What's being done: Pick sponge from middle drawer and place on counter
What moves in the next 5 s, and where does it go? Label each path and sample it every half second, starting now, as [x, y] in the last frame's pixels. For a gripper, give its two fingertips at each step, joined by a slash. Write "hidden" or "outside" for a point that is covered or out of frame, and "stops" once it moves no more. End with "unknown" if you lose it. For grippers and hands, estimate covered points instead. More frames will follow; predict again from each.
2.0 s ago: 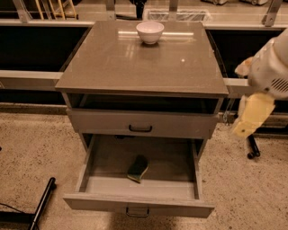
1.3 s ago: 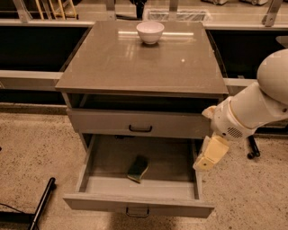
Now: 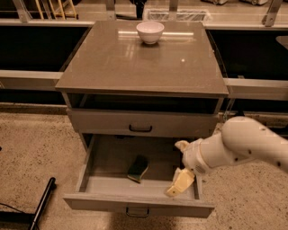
robot gripper: [176, 144]/[167, 194] [172, 145]/[165, 193] [168, 144]/[162, 192] [159, 143]/[155, 189] [150, 141]/[148, 187] [149, 142]/[147, 187] [148, 145]/[143, 186] [148, 149]/[139, 185] [148, 151]/[135, 185] [145, 155]/[134, 180] [146, 156]/[136, 179]

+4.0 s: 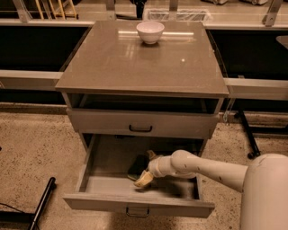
green and yellow sponge: [138, 169] [138, 167] [140, 166] [144, 166] [148, 165] [147, 167] [146, 170] [145, 168] [144, 161] [143, 148] [142, 136]
robot gripper: [148, 151]/[135, 185] [145, 155]/[134, 180] [146, 156]/[136, 179] [149, 154]/[141, 179] [153, 153]/[146, 180] [148, 153]/[149, 183] [144, 153]/[152, 186] [142, 150]/[150, 184] [141, 143]/[148, 177] [141, 130]/[148, 165] [140, 117]/[148, 153]

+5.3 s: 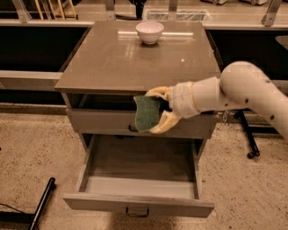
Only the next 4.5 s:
green and yellow sponge: [147, 114] [151, 97] [151, 96] [150, 89] [155, 79] [159, 72] [159, 69] [159, 69] [159, 71] [161, 73]
robot gripper: [146, 95]/[151, 131] [152, 79]/[153, 113] [153, 78]/[153, 113] [153, 72]/[150, 104] [159, 65]/[153, 93] [165, 61]/[155, 84] [165, 58]/[154, 80] [165, 58]/[154, 80] [165, 58]/[153, 78] [164, 57]/[152, 74]

